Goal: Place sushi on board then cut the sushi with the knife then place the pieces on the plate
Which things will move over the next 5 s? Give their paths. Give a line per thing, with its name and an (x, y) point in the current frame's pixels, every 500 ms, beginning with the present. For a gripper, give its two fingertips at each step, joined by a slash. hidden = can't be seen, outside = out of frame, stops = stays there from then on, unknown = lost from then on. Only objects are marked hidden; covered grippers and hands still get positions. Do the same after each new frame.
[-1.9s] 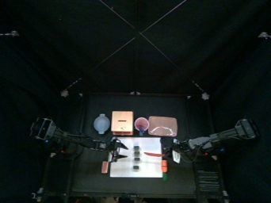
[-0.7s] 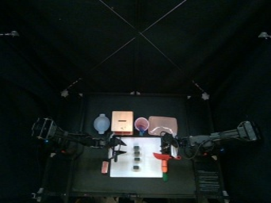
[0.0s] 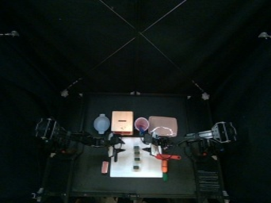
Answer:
sushi roll piece: (136, 149) (136, 149) hidden hidden hidden hidden hidden hidden hidden (157, 130) (157, 130)
right gripper: (142, 143)/(142, 149) (135, 145)/(136, 152) (136, 145)/(136, 150) (136, 145)/(136, 149) (139, 142)/(140, 146) (148, 134)/(147, 137) (153, 130)/(151, 134) (154, 129)/(152, 134) (148, 137)/(146, 142) (139, 148)/(139, 154) (136, 151)/(137, 155)

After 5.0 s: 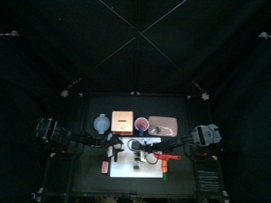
sushi roll piece: (137, 154) (144, 150) hidden hidden hidden hidden (165, 130) hidden hidden hidden hidden
sushi roll piece: (137, 160) (137, 160) (137, 160) (137, 160) (137, 160) (137, 160) (137, 160) hidden hidden (162, 124) (161, 125)
right gripper: (136, 151)/(137, 155) (143, 148)/(144, 152) (158, 134)/(157, 138) (163, 127)/(161, 131) (159, 131)/(156, 136) (148, 144)/(147, 149) (137, 156)/(138, 161) (145, 149)/(144, 153) (153, 141)/(151, 144) (160, 129)/(158, 132) (162, 122)/(159, 126)

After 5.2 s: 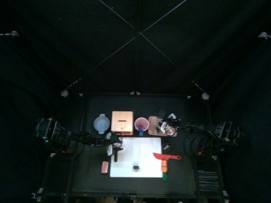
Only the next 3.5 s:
sushi roll piece: (136, 168) (136, 168) (136, 168) (136, 168) (137, 167) (147, 155) (168, 128) (172, 124)
right gripper: (161, 122)/(158, 127) (154, 132)/(151, 138) (142, 152)/(142, 158) (138, 159)/(139, 164) (136, 164)/(137, 168) (146, 153)/(146, 157) (168, 126)/(166, 130) (173, 122)/(171, 125)

